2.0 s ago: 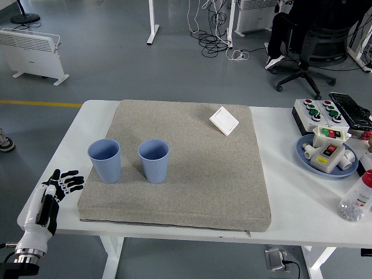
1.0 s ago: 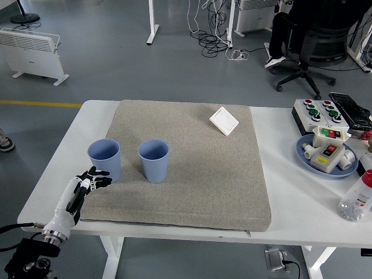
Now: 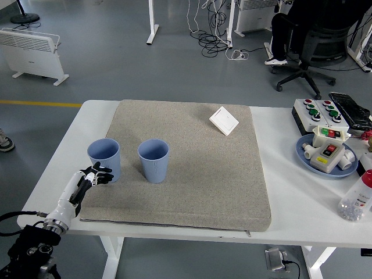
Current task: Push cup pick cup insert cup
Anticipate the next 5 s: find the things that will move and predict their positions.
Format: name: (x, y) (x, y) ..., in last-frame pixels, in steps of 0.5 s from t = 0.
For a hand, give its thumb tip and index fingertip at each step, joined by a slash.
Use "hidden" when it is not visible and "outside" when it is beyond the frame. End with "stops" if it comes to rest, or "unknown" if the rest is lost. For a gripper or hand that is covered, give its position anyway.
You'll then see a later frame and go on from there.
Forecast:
blue ribbed plastic cup: (105, 160) (105, 158) (106, 155) (108, 151) (109, 148) (111, 145) (111, 144) (113, 142) stops
white and black robot hand: (98, 163)/(111, 170) (99, 162)/(112, 170) (100, 158)/(112, 166) (102, 152)/(115, 160) (103, 146)/(115, 155) (107, 143)/(119, 152) (108, 141)/(120, 150) (111, 138)/(122, 147) (109, 139)/(121, 148) (105, 144)/(117, 154) (113, 128)/(116, 131)

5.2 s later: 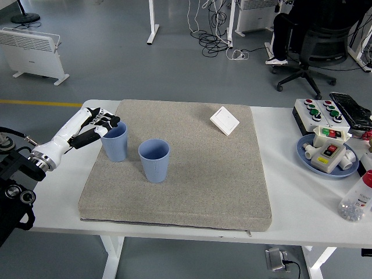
blue ribbed plastic cup: (154, 160) (154, 160) (154, 160) (154, 160) (153, 160) (152, 161) (152, 153) (139, 128) (116, 104) (110, 110) (108, 113)
white and black robot hand: (118, 119)/(116, 119) (161, 149)/(161, 121) (170, 168)/(174, 134) (164, 172)/(170, 139) (160, 169)/(168, 143) (158, 169)/(166, 145) (158, 161)/(167, 136) (146, 137)/(154, 111) (125, 111)/(130, 85) (119, 117)/(124, 91) (117, 120)/(121, 95)

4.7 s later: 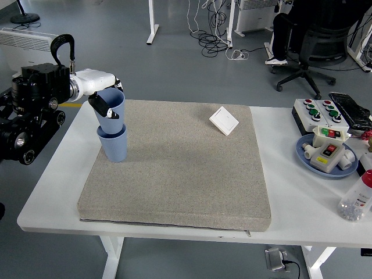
blue ribbed plastic cup: (109, 110) (107, 115) (109, 116) (111, 128) (112, 135) stops
white and black robot hand: (118, 117)/(123, 92) (116, 121)/(120, 96) (117, 123)/(121, 98) (121, 116)/(120, 84) (106, 85)/(101, 62) (56, 55)/(58, 53) (18, 95)/(37, 92) (22, 142)/(43, 136) (26, 153)/(45, 147) (25, 152)/(43, 146) (20, 153)/(38, 147)

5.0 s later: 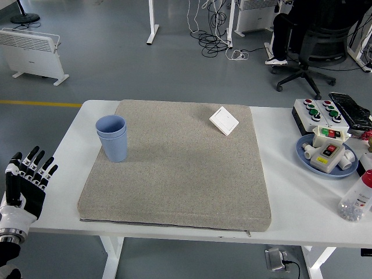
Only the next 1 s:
white and black robot hand: (20, 153)/(38, 147) (19, 157)/(38, 151) (24, 162)/(42, 155)

